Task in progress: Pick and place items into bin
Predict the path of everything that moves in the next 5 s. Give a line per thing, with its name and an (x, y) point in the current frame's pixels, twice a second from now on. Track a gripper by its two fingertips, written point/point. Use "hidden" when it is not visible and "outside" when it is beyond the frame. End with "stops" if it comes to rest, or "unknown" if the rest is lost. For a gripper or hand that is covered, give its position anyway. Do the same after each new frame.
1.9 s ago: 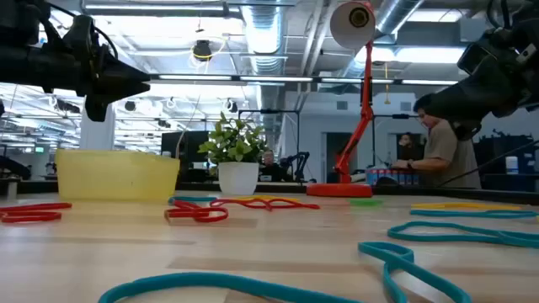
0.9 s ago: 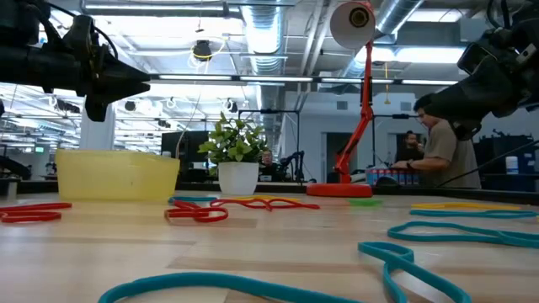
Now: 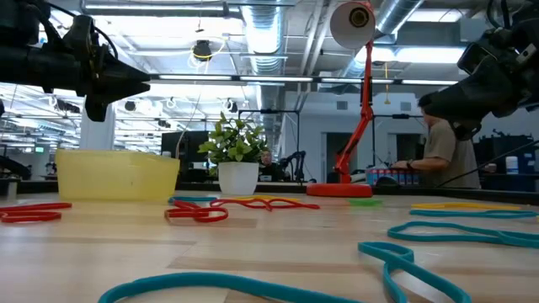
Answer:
robot's right gripper: (431, 103)/(424, 112) (431, 103)/(424, 112) (431, 102)/(424, 112) (431, 103)/(424, 112) (431, 103)/(424, 112) (430, 103)/(424, 112) (421, 105)/(416, 113) (416, 105)/(413, 112) stops

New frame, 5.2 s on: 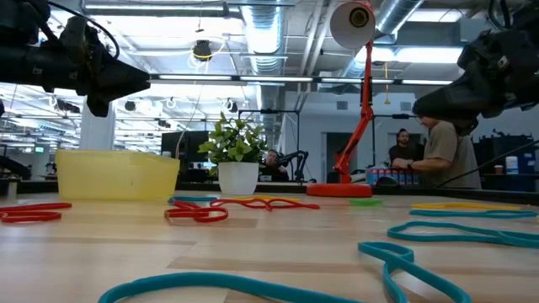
green rubber band: (365, 202) (365, 202) (365, 202) (365, 202) (365, 202) (365, 202) (365, 202) (365, 202) (365, 202) (365, 202) (355, 192)
robot's left gripper: (149, 86)/(149, 80) (149, 87)/(148, 81) (149, 87)/(148, 81) (149, 87)/(148, 81) (149, 82)/(150, 74) (148, 47)/(148, 40) (164, 71)/(165, 65) stops
robot's right gripper: (419, 105)/(415, 112) (417, 106)/(414, 113) (417, 106)/(414, 113) (415, 106)/(412, 112) (410, 84)/(408, 91) (387, 79)/(386, 85) (360, 176)/(360, 174) (375, 200)/(374, 199) (369, 201)/(367, 199) (360, 203)/(358, 201) (354, 205)/(353, 204)

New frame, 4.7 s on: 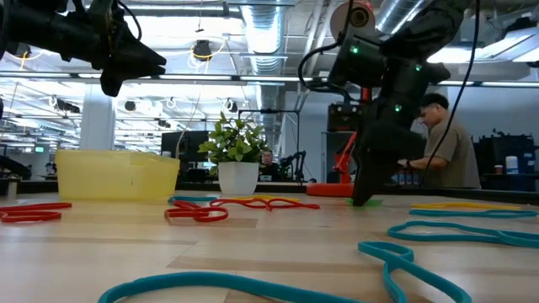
green rubber band: (365, 202) (349, 186) (259, 124) (172, 84) (136, 132) (122, 151) (120, 167) (119, 182) (118, 192) stops
robot's left gripper: (164, 71)/(165, 64) (164, 71)/(165, 64) (162, 76)/(164, 71) (151, 75)/(155, 71) (138, 63)/(143, 60) (136, 71)/(141, 68) (135, 73)/(140, 71) (135, 74)/(140, 71) (139, 76)/(144, 73) (143, 78)/(147, 74) (144, 78)/(147, 74)
robot's right gripper: (359, 216)/(358, 213) (331, 172)/(331, 172) (243, 45)/(243, 45) (158, 61)/(158, 61) (120, 116)/(120, 116) (116, 131)/(122, 132) (137, 86)/(145, 89) (327, 55)/(324, 65) outside/(530, 85) outside outside

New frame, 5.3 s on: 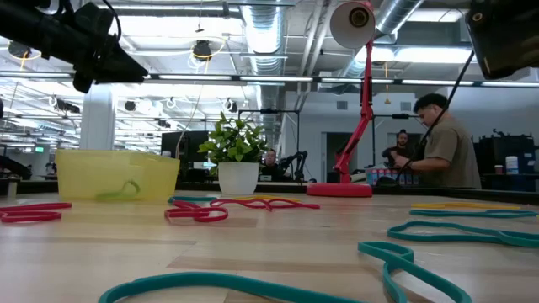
green rubber band: hidden hidden hidden hidden (203, 77) (122, 117) (109, 140) (110, 164) (111, 189) (111, 194) (111, 194)
teal rubber band: (470, 235) (470, 235) (470, 235) (436, 231) (416, 228) stops
robot's left gripper: (143, 80)/(147, 76) (141, 86)/(144, 83) (141, 87)/(144, 84) (151, 57)/(153, 52) (153, 45)/(155, 39) (144, 67)/(148, 65) (144, 72)/(148, 69) (145, 71)/(148, 69) (144, 74)/(147, 71) stops
robot's right gripper: outside outside outside (304, 68)/(304, 68) (188, 59)/(188, 59) (117, 109)/(117, 109) (111, 130)/(112, 131) (109, 134)/(118, 138) (121, 99)/(130, 107) (252, 144)/(255, 149) (263, 204)/(266, 206)

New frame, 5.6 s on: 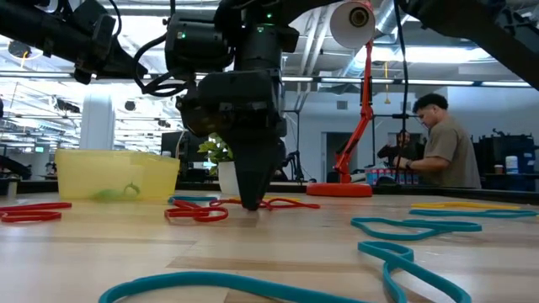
red rubber band: (264, 204) (255, 195) (179, 133) (143, 96) (131, 147) (135, 152) (136, 187) (136, 194) stops
robot's left gripper: (143, 77)/(146, 74) (143, 77)/(146, 74) (134, 77)/(139, 76) (111, 79)/(118, 80) (111, 79)/(118, 80) (112, 79)/(119, 80) (114, 80)/(121, 81) (150, 62)/(151, 57) outside (198, 32)/(191, 26) (208, 125)/(197, 120)
robot's right gripper: (251, 207)/(255, 208) (235, 176)/(235, 176) (176, 90)/(177, 90) (146, 67)/(146, 67) (135, 117)/(136, 118) (133, 121)/(143, 125) (127, 120)/(141, 128) (201, 41)/(206, 56) outside outside/(360, 3) (378, 41)/(373, 50)

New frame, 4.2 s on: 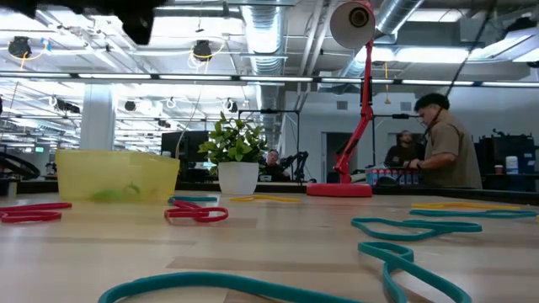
red rubber band: (196, 212) (196, 212) (190, 212) (183, 211) (192, 188) (186, 161) (118, 114) (123, 160) (124, 185) (128, 193) (128, 193)
robot's left gripper: outside (193, 73)/(183, 67) (206, 163)/(195, 158) (195, 211)/(184, 210) (191, 212)/(189, 212) (204, 92)/(204, 92) (128, 92)/(128, 92) (123, 131)/(123, 131) (115, 141)/(117, 141) (149, 95)/(147, 90) (92, 122)/(80, 113)
robot's right gripper: outside (371, 20)/(366, 29) (376, 36)/(371, 45) (383, 28)/(376, 39) stops

